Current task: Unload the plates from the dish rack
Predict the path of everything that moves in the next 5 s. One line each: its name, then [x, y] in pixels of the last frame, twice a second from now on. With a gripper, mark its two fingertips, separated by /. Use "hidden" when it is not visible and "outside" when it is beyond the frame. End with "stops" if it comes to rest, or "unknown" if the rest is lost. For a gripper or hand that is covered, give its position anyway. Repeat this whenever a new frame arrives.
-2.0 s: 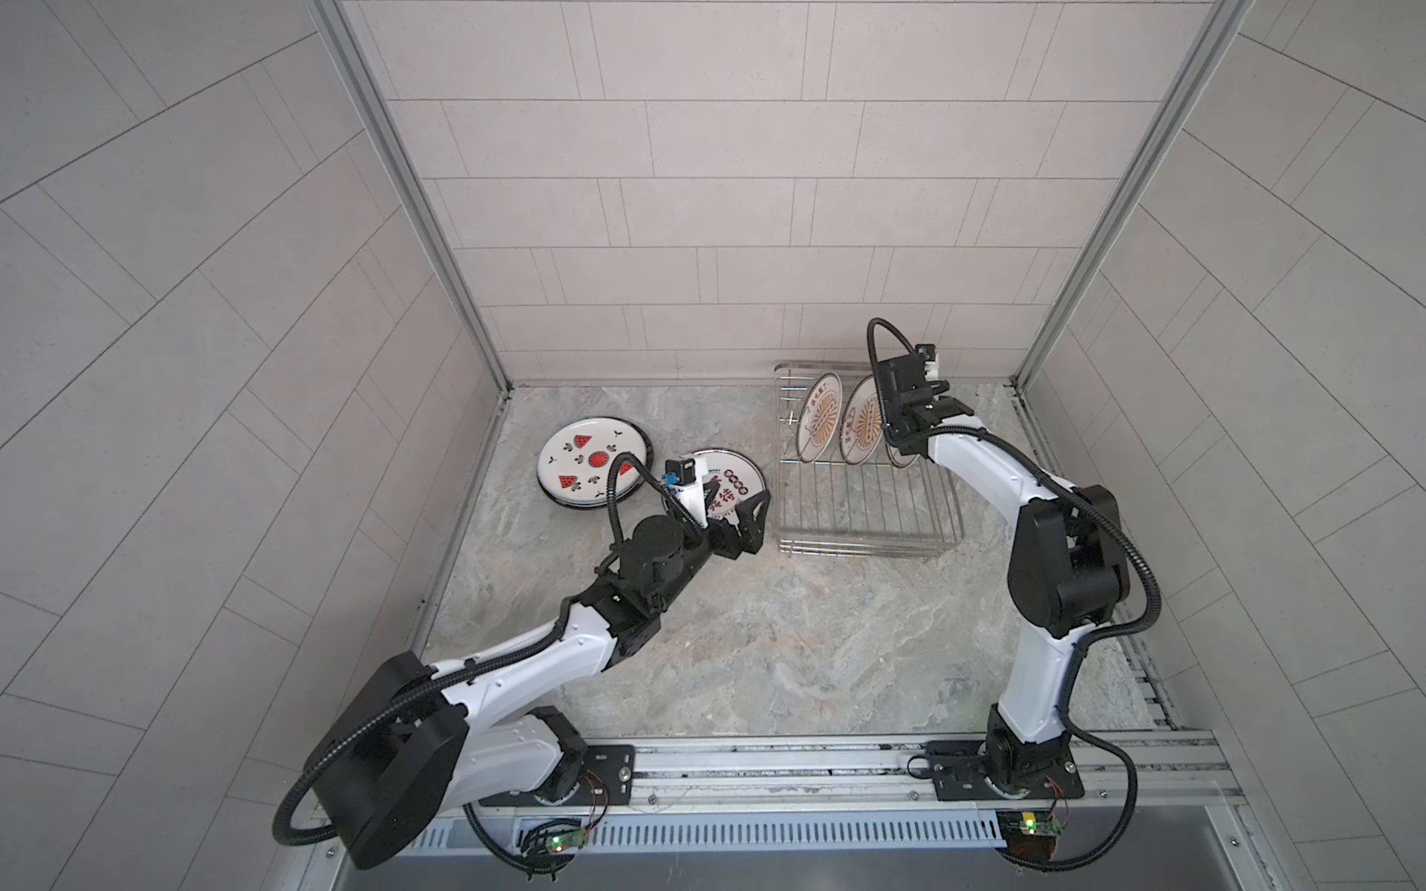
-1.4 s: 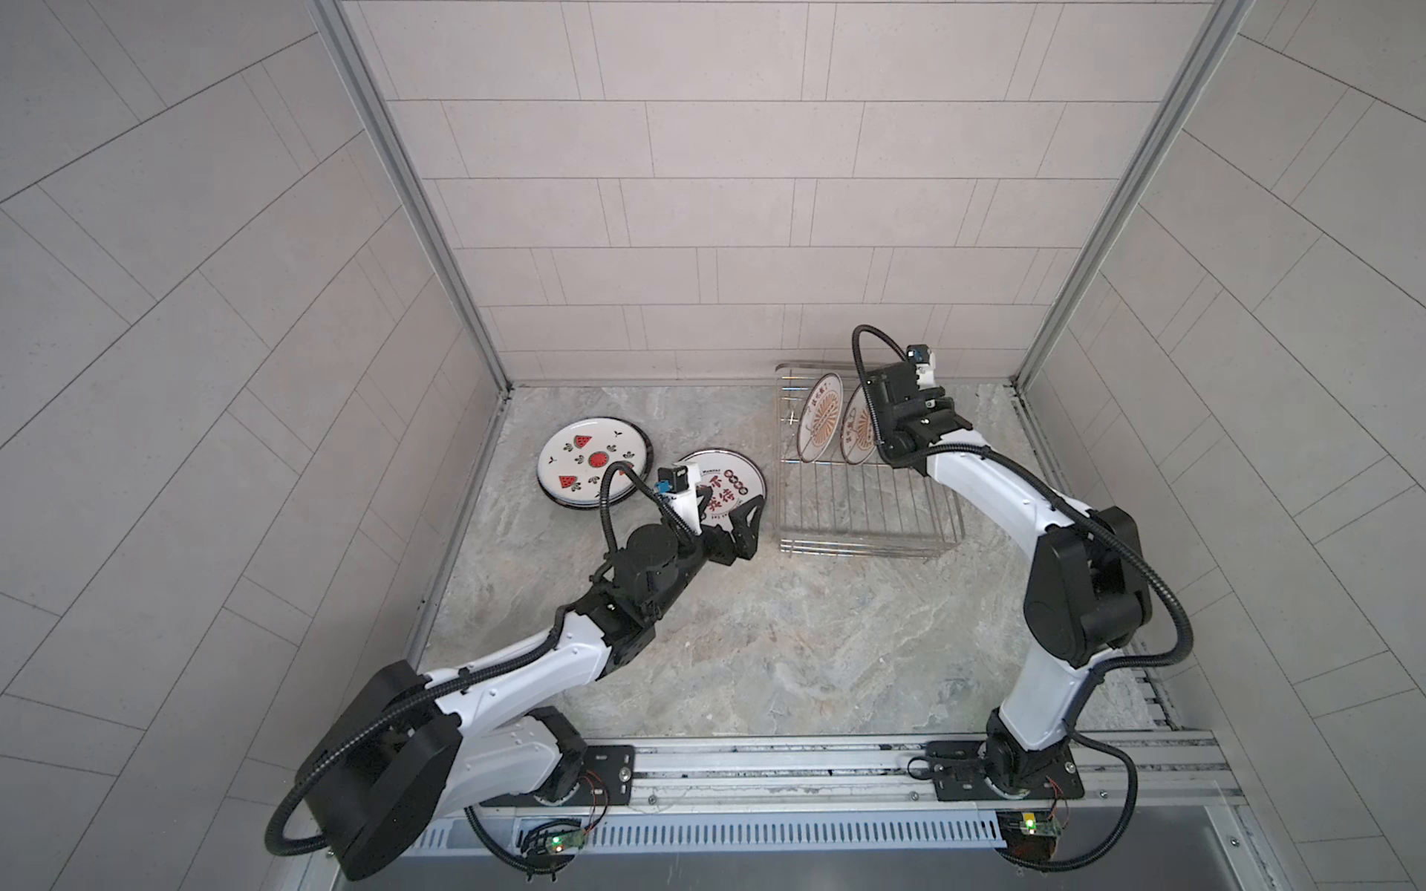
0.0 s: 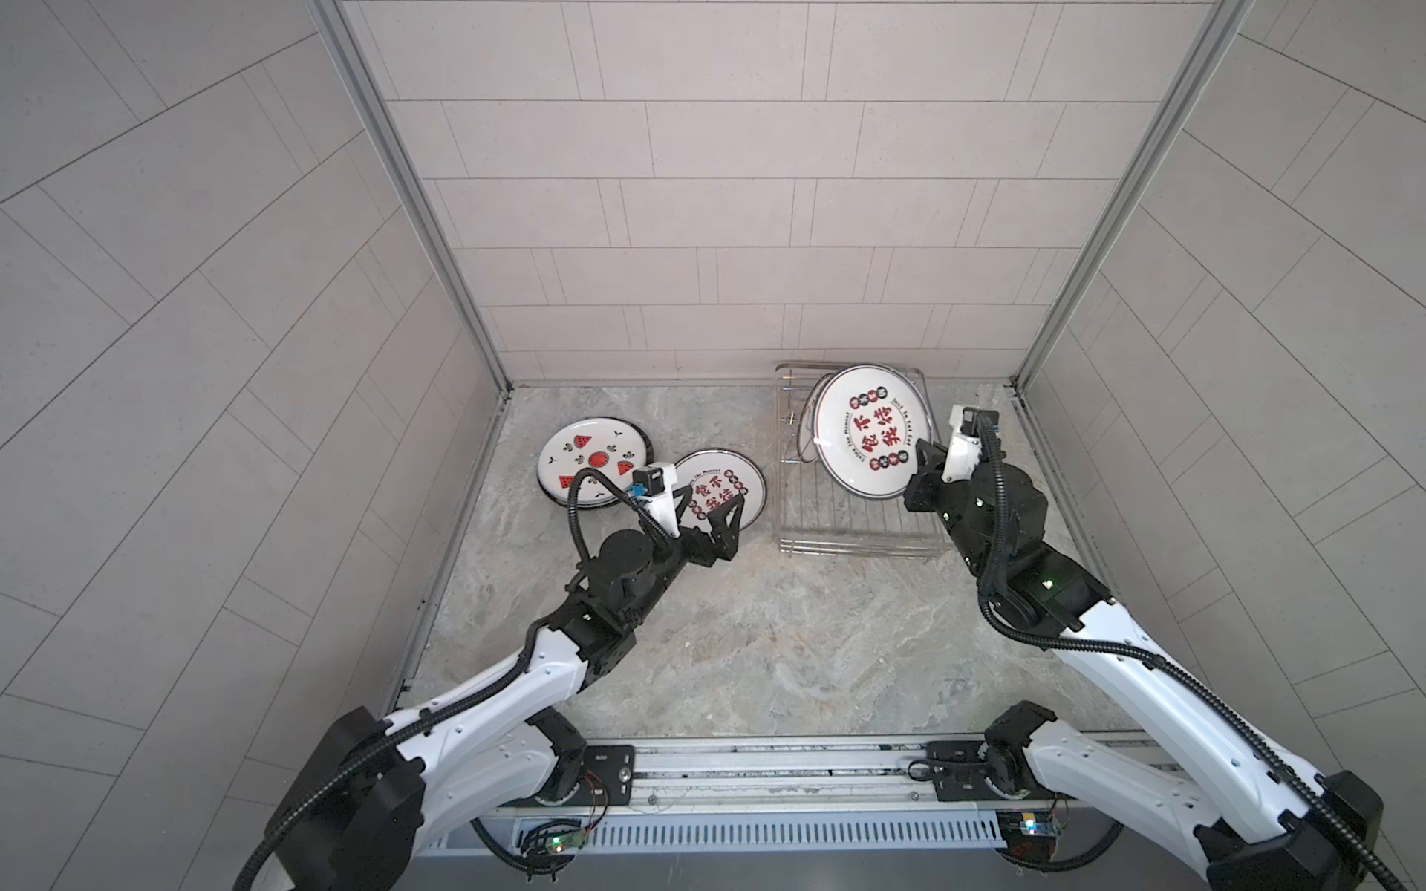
white plate with red characters: [871, 432] [784, 461] [771, 477] [772, 478] [758, 478] [725, 478] [693, 480] [706, 492] stops
left gripper: [691, 486]/[742, 495] [684, 483]/[729, 492] [702, 495]/[731, 495] [724, 491]/[729, 495] [713, 493]/[717, 497] [686, 497]/[691, 502] [662, 503]/[667, 508] [675, 511]/[679, 516] stops
right gripper: [916, 448]/[920, 452] [838, 454]/[842, 459] [824, 461]/[827, 466] [821, 461]/[823, 466] [808, 462]/[815, 472] [784, 467]/[798, 485] [756, 476]/[777, 502] [743, 492]/[768, 522] [749, 495]/[774, 526] stops

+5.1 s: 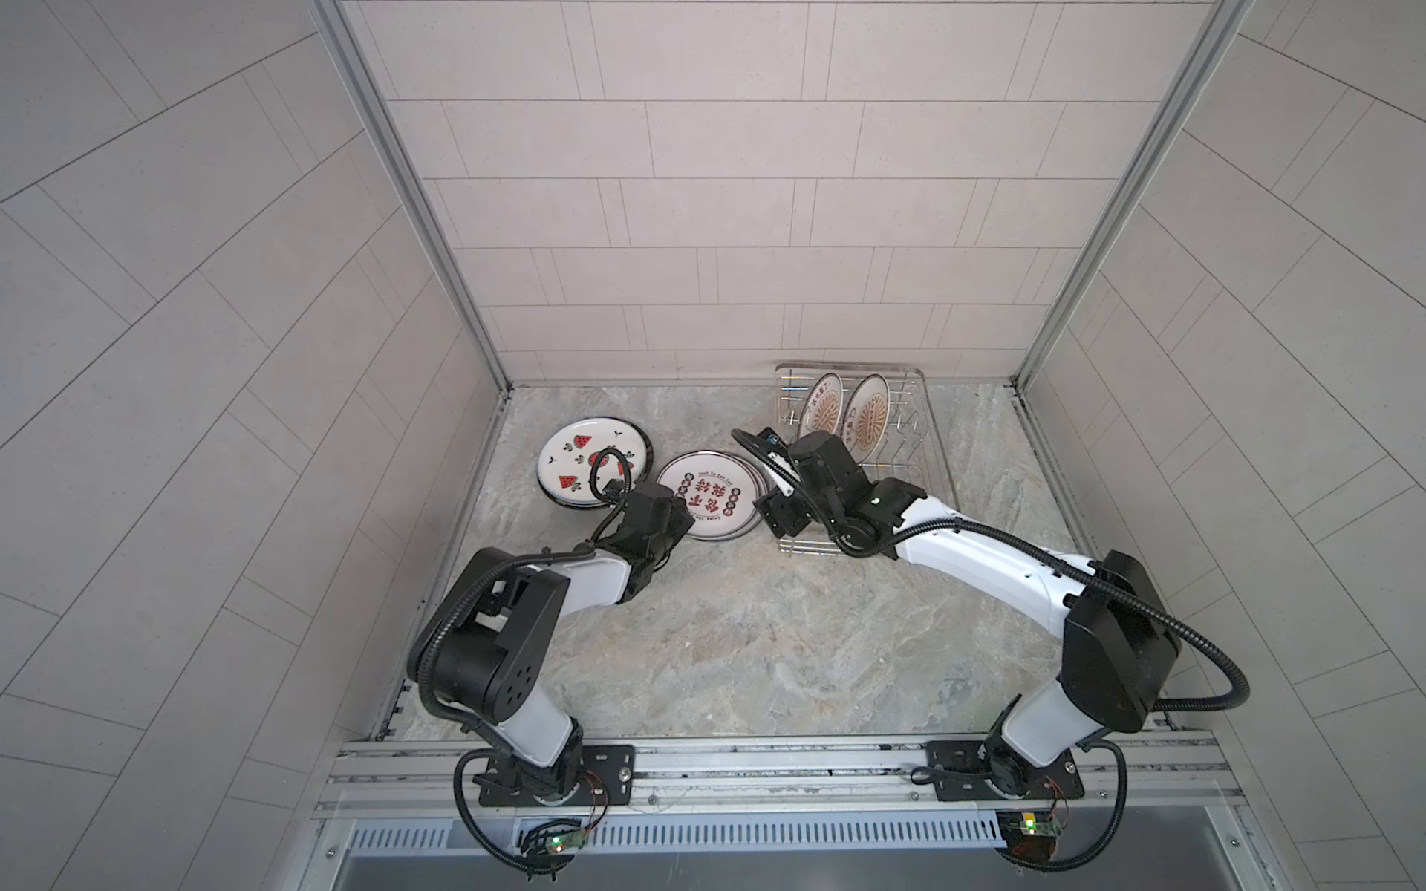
orange sunburst plate: [820, 417] [820, 417] [820, 417] [820, 417] [820, 417] [820, 417] [820, 417] [823, 418] [827, 416] [848, 409] [863, 424]
left gripper: [680, 503]/[686, 510] [675, 497]/[688, 521] [666, 486]/[686, 512] [664, 491]/[705, 492] [688, 485]/[735, 488] stops
right gripper: [755, 501]/[778, 532] [755, 499]/[780, 530] [778, 486]/[798, 519] [824, 441]/[839, 465] [829, 420]/[848, 435] [823, 412]/[846, 419] [816, 409]/[838, 413] [817, 410]/[831, 412] [823, 413]/[832, 413] [846, 425]/[855, 425] [884, 440]/[889, 444]

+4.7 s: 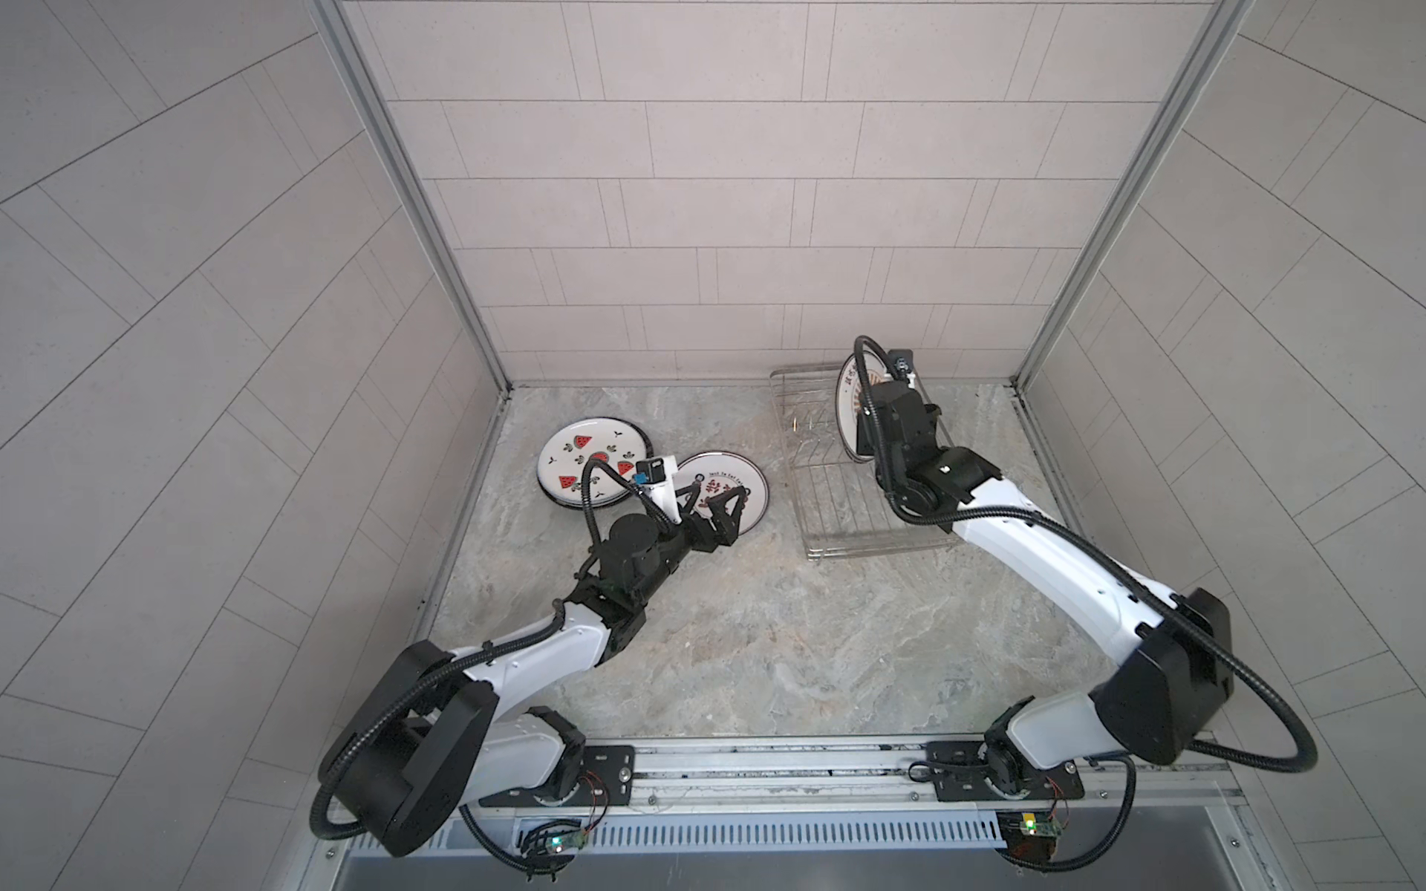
orange sunburst plate: [860, 405] [864, 437] [828, 445] [796, 458] [784, 467] [781, 475] [778, 477] [764, 476] [738, 476] [715, 482] [707, 489]
left gripper: [702, 477]/[746, 488] [693, 481]/[738, 486] [709, 485]/[748, 489] [724, 487]/[751, 492] [740, 488]/[744, 492] [740, 490]/[744, 492] [738, 490]/[743, 494] [726, 490]/[730, 495] [704, 492]/[708, 497] [683, 500]/[688, 505] [678, 505]/[685, 509]
right gripper: [860, 432]/[869, 432] [900, 446]/[902, 452] [870, 449]/[872, 454] [843, 456]/[845, 461] [830, 464]/[833, 469] [827, 469]/[830, 473] [817, 473]/[823, 483] [804, 479]/[818, 497] [784, 486]/[805, 512] [754, 496]/[779, 526] [740, 506]/[766, 538]

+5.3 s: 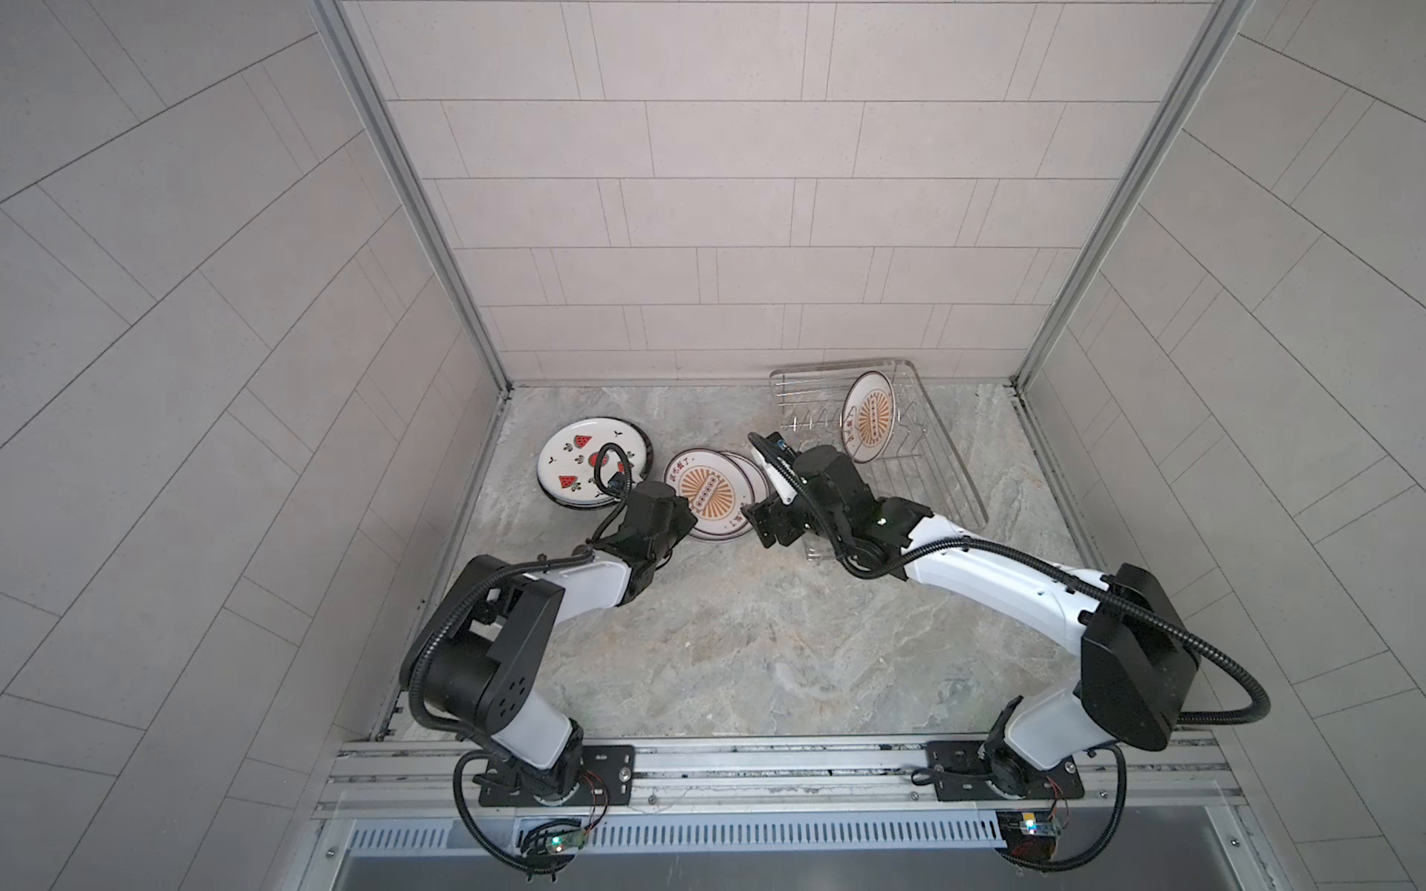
left gripper: [680, 503]/[686, 508] [677, 501]/[684, 506] [679, 498]/[687, 509] [677, 490]/[692, 519] [671, 490]/[687, 513] [672, 483]/[695, 492] [686, 489]/[720, 486] [705, 495]/[746, 494] stops
right gripper: [740, 508]/[764, 541] [738, 508]/[760, 541] [738, 506]/[760, 539] [743, 506]/[765, 539] [757, 503]/[778, 537] [807, 470]/[816, 505] [862, 434]/[860, 468] [877, 411]/[873, 441] [873, 408]/[882, 427] stops

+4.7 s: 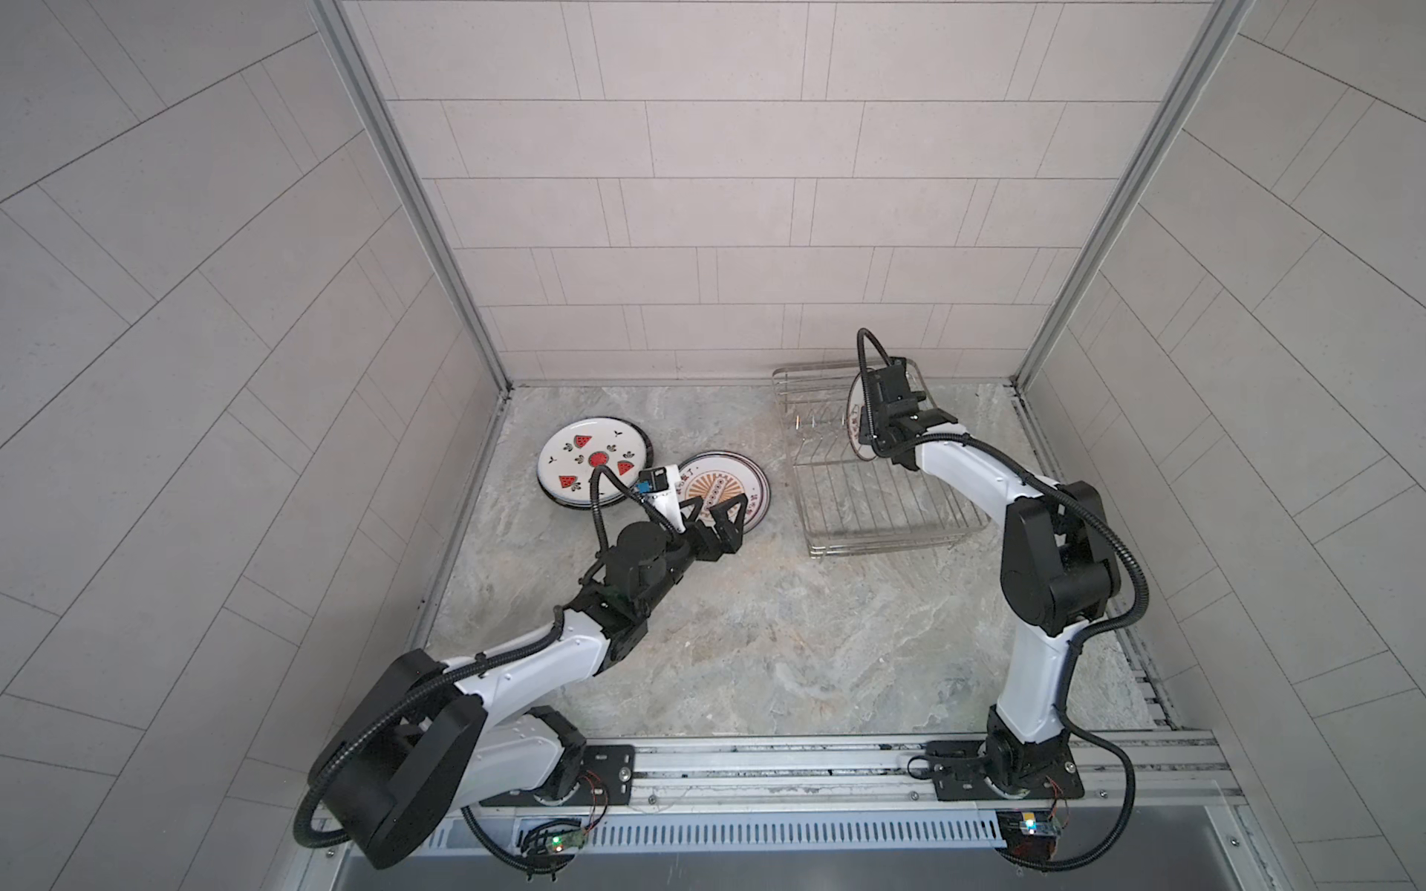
orange sunburst plate: [871, 414] [873, 414] [891, 410] [894, 419] [851, 441] [807, 463] [790, 475] [780, 488] [775, 489] [771, 486] [765, 481]
left gripper: [702, 497]/[746, 495] [697, 499]/[742, 495] [695, 497]/[740, 495] [680, 492]/[729, 492] [688, 497]/[735, 503] [695, 495]/[738, 503] [721, 493]/[751, 508] [738, 503]/[748, 508] [737, 501]/[741, 503] stops
right gripper: [867, 414]/[878, 417] [869, 417]/[878, 417] [887, 423]/[896, 423] [896, 446]/[900, 450] [885, 457]/[887, 463] [847, 474]/[849, 479] [831, 484]/[833, 488] [824, 490]/[826, 495] [816, 494]/[821, 495] [806, 500]/[827, 486] [798, 506]/[832, 477]

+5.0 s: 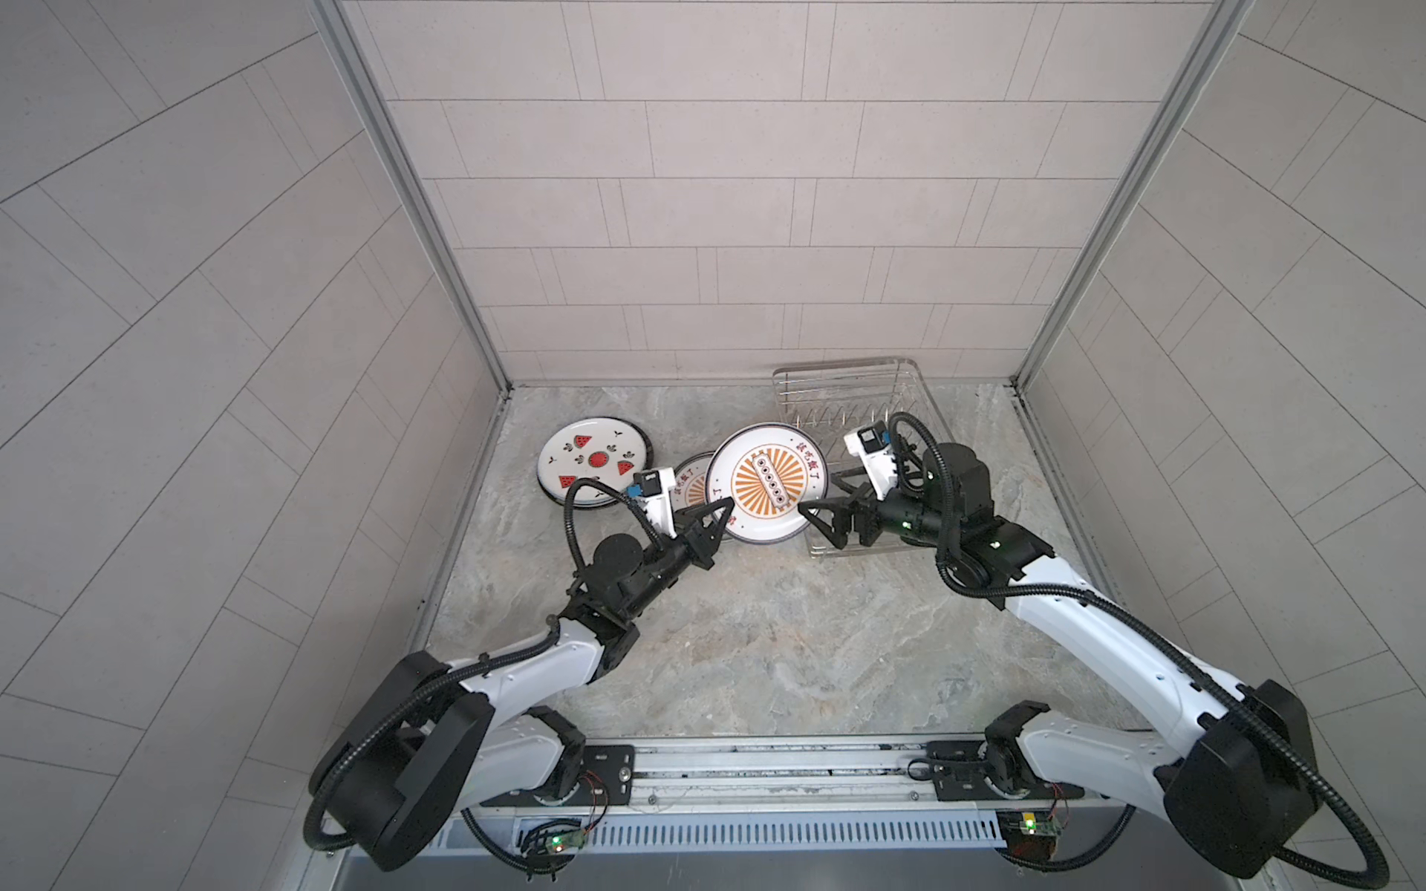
orange sunburst plate: [766, 481] [739, 472] [724, 481] [710, 488] stops
left gripper: [729, 497]/[733, 501] [706, 491]/[711, 496] [695, 501]/[702, 506] [685, 509]/[690, 513] [682, 512]/[689, 516] [685, 509]/[692, 513] [685, 506]/[691, 512] [679, 496]/[697, 521] [677, 495]/[697, 523] [673, 486]/[693, 512] [560, 457]/[620, 459]
right gripper: [798, 506]/[831, 477] [798, 507]/[839, 475] [782, 530]/[822, 490] [775, 534]/[814, 512] [760, 538]/[795, 564] [756, 535]/[786, 569] [757, 533]/[784, 566] [758, 534]/[785, 568] [760, 532]/[787, 566] [782, 499]/[802, 541] [938, 417]/[931, 450]

